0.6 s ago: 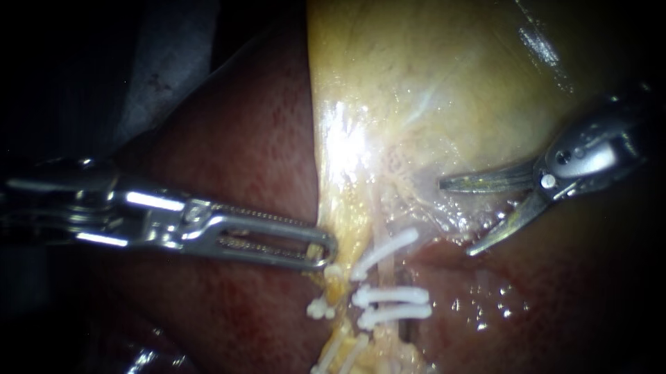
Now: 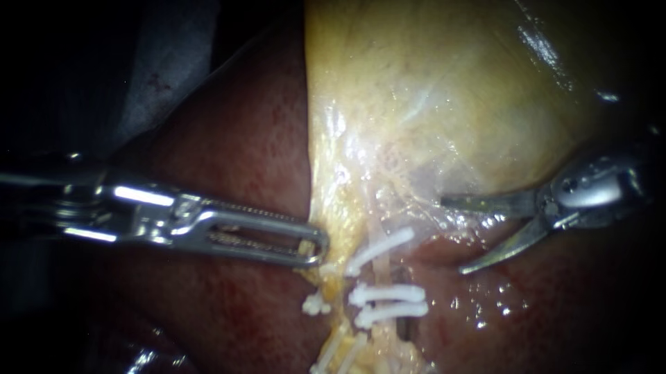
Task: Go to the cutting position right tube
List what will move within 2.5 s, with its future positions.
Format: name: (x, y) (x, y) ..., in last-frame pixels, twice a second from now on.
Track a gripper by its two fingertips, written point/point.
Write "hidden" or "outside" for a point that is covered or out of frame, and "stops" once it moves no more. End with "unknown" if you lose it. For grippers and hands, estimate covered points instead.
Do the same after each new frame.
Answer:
yellow gallbladder: (445, 114) (441, 113) (436, 113) stops
left gripper: (327, 247)/(322, 240) (314, 247)/(309, 240) (302, 247)/(297, 240) (295, 248)/(289, 241) stops
right gripper: (439, 201)/(460, 271) (418, 225)/(433, 284) (396, 250)/(406, 296) (375, 267)/(377, 299) (355, 279)/(351, 292) (344, 287)/(339, 291)

